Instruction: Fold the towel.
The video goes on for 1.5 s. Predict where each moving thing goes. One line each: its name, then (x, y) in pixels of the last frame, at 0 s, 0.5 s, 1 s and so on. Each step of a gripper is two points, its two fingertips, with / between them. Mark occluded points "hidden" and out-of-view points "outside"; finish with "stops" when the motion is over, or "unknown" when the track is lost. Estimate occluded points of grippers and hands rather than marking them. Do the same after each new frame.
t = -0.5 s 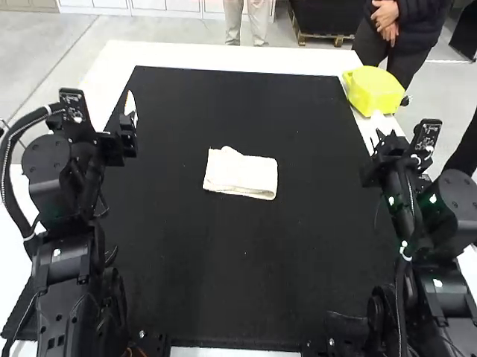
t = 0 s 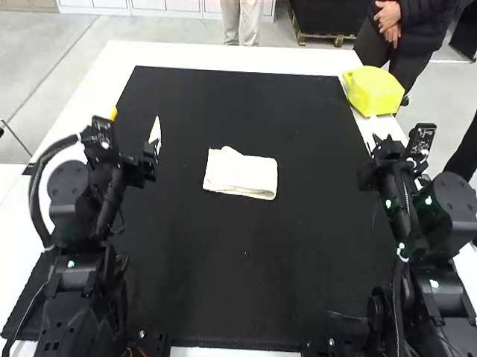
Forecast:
robot's left gripper: (115, 110)/(155, 118) (118, 152)/(155, 155) (113, 152)/(151, 154) unknown
robot's right gripper: (375, 116)/(375, 116) (348, 150)/(384, 151) (345, 166)/(380, 168) unknown

